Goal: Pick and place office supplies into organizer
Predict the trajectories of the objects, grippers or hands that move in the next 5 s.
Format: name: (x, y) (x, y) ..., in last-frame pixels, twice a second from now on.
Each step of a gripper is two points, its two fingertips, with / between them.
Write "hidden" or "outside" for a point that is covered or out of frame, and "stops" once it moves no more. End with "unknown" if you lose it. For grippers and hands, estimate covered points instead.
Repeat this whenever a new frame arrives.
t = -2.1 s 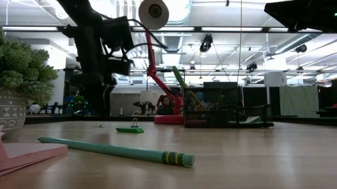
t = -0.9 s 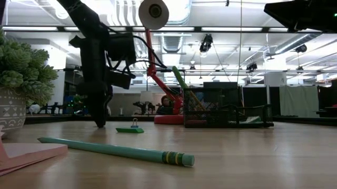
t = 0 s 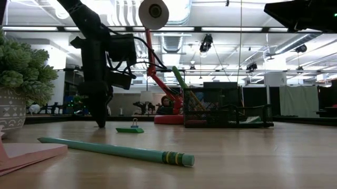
robot's left gripper: (102, 129)/(102, 130) (102, 129)/(101, 129) (105, 123)/(105, 123) (118, 111)/(117, 111) (158, 85)/(158, 84) (180, 71)/(180, 70) (195, 90)/(196, 89) (195, 94)/(195, 94) stops

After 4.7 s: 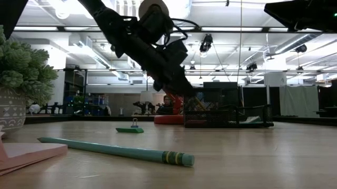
robot's left gripper: (193, 95)/(194, 95) (193, 94)/(195, 93) (192, 95)/(195, 94) (171, 96)/(172, 95) (145, 90)/(148, 87) (134, 103)/(138, 100) (144, 101)/(147, 98) (140, 106)/(143, 105) (138, 108)/(142, 106) (132, 114)/(137, 113) (138, 119)/(142, 119)

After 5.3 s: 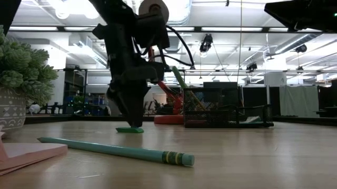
robot's left gripper: (135, 125)/(140, 125) (134, 127)/(138, 128) (135, 128)/(137, 128) (130, 129)/(130, 129) (130, 128)/(131, 128) (146, 116)/(146, 116) (188, 94)/(189, 94) (192, 91)/(192, 91) (197, 105)/(197, 105) (197, 105)/(198, 105) (196, 104)/(199, 105)

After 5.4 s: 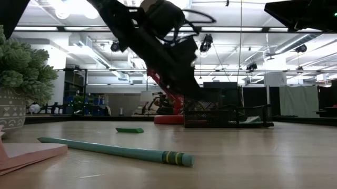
green eraser: (130, 130) (130, 130) (130, 130) (130, 130) (130, 130) (130, 130) (130, 130) (132, 130) (145, 126) (166, 111) (200, 87)
robot's left gripper: (199, 96)/(202, 96) (163, 87)/(162, 86) (144, 101)/(136, 101) (139, 117)/(128, 117) (136, 130)/(126, 134) (132, 134)/(125, 136) (130, 135)/(127, 135) (131, 132)/(129, 132) (144, 125)/(142, 126) (166, 109)/(165, 109) (198, 86)/(198, 86)

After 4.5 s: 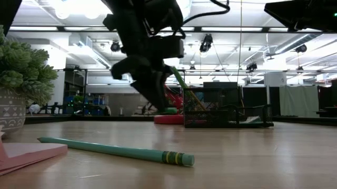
green eraser: (166, 111) (200, 87) (200, 87) (200, 106) (200, 101) (199, 99) (206, 115) (207, 119) stops
robot's left gripper: (166, 109)/(165, 109) (198, 86)/(198, 86) (196, 87)/(196, 87) (197, 105)/(197, 106) (197, 98)/(197, 99) (196, 98)/(196, 100) (195, 95)/(196, 100) (182, 78)/(180, 81) (156, 74)/(145, 70) (134, 80)/(118, 73) (119, 122)/(94, 125)

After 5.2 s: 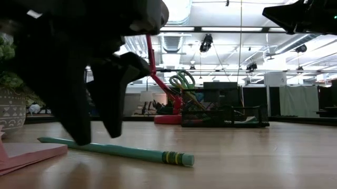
teal pencil: (117, 150) (117, 150) (117, 150) (113, 149) (107, 138) (114, 150) stops
robot's left gripper: (118, 134)/(92, 139) (112, 153)/(83, 161) (101, 157)/(84, 162) (88, 162)/(87, 162) (97, 136)/(95, 136) (107, 128)/(107, 128) (131, 110)/(115, 106) (126, 148)/(100, 153) (126, 152)/(103, 160) (110, 176)/(109, 177) (110, 165)/(110, 165)

